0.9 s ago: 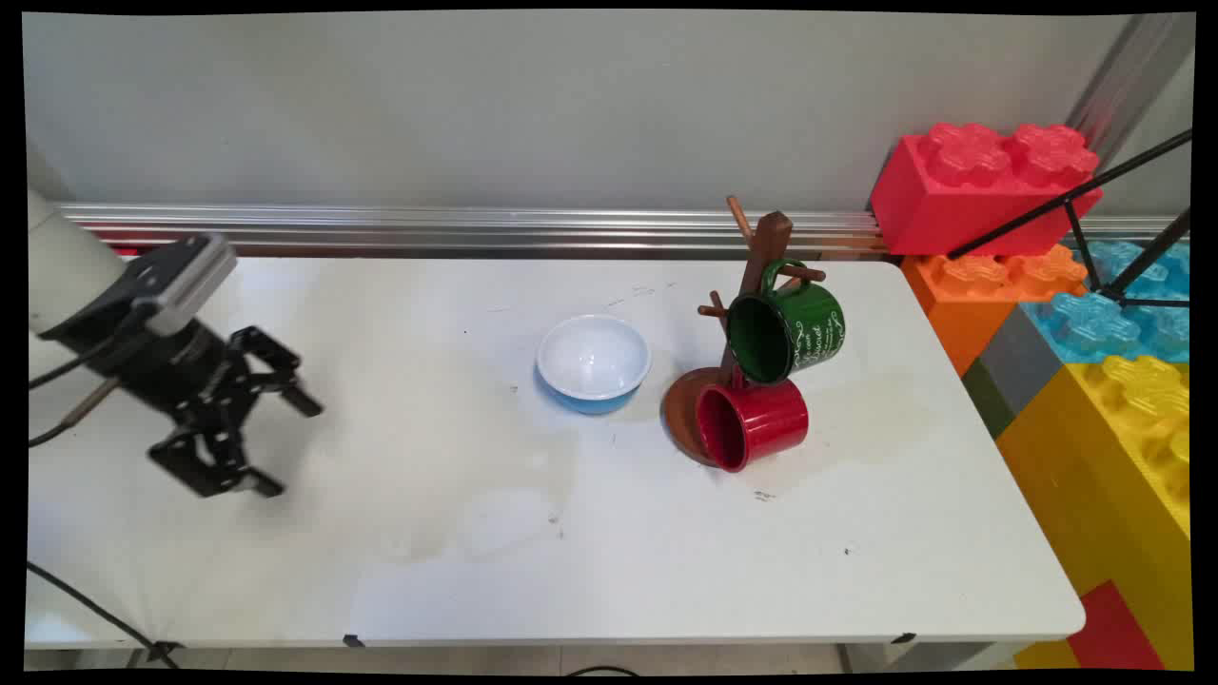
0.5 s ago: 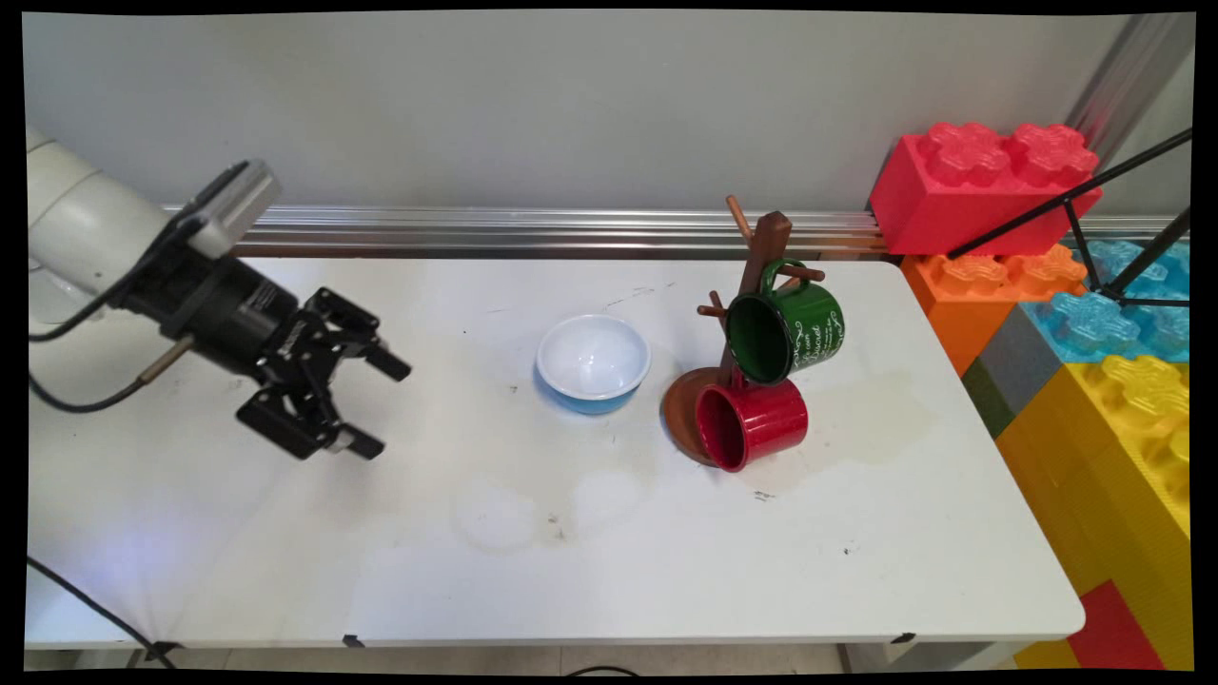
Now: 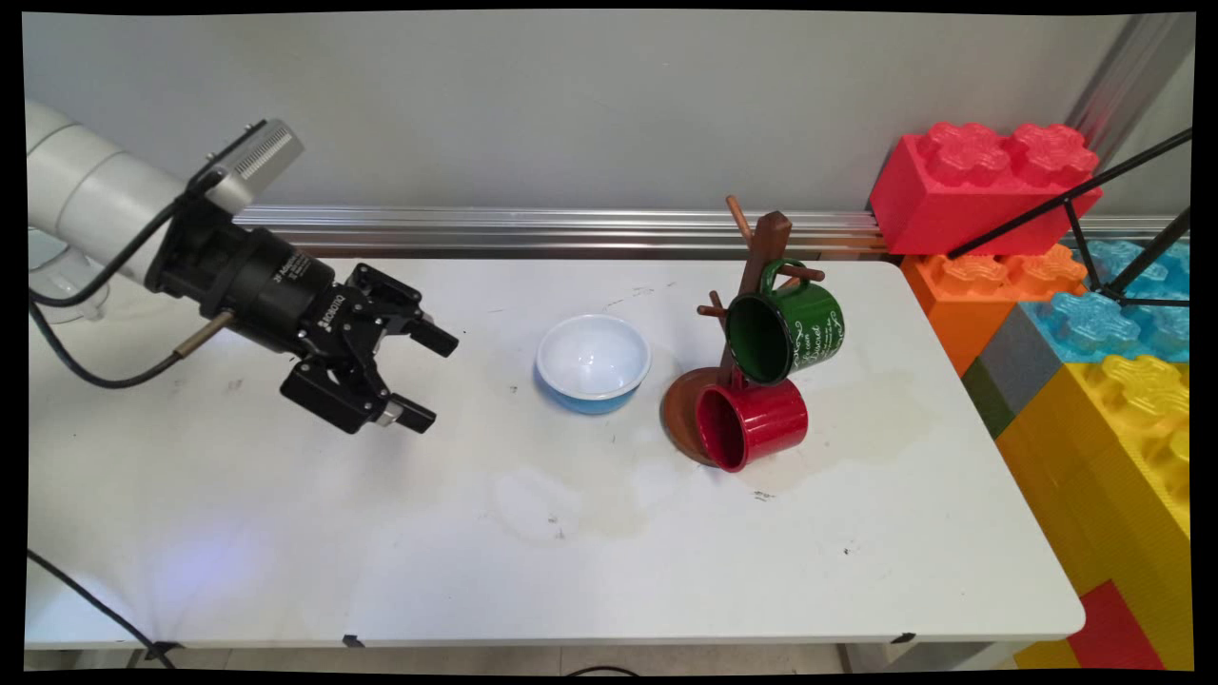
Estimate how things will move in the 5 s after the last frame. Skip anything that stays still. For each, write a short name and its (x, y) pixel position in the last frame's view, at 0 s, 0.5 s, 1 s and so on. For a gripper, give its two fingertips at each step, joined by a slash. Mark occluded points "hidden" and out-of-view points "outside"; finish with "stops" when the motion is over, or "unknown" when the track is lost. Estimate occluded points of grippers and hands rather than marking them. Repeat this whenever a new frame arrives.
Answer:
green mug with white lettering: (786, 327) (786, 327) (786, 327) (786, 327) (786, 327) (786, 327) (786, 327) (786, 327) (786, 327) (802, 318) (810, 313)
black two-finger gripper: (453, 346)/(430, 421) (492, 345)/(484, 417) (550, 339)/(567, 407) (616, 344)/(661, 411) (684, 349)/(735, 402) (724, 345)/(777, 394) (754, 339)/(810, 386) (784, 332)/(842, 378) (791, 324)/(847, 367) (813, 334)/(830, 349) (821, 335)/(829, 343)

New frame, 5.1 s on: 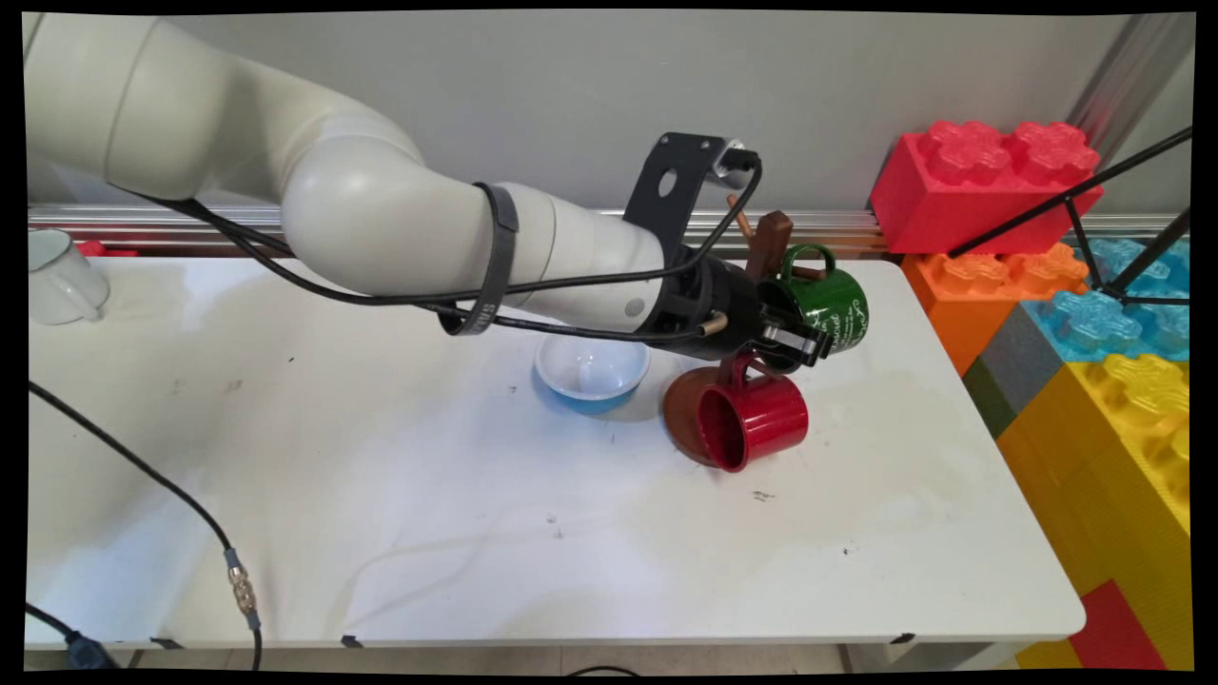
green mug with white lettering: (811, 312) (828, 330) (852, 364) (841, 372) (755, 379) (668, 386) (616, 400) (582, 417) (561, 434) (557, 442) (554, 453)
black two-finger gripper: (822, 335)/(830, 342) (841, 350)/(849, 358) (867, 376)/(875, 384) (856, 385)/(863, 393) (760, 393)/(766, 401) (665, 401)/(670, 410) (609, 416)/(610, 426) (571, 436)/(568, 445) (550, 451)/(544, 460) (550, 457)/(546, 467) (548, 468)/(544, 478)

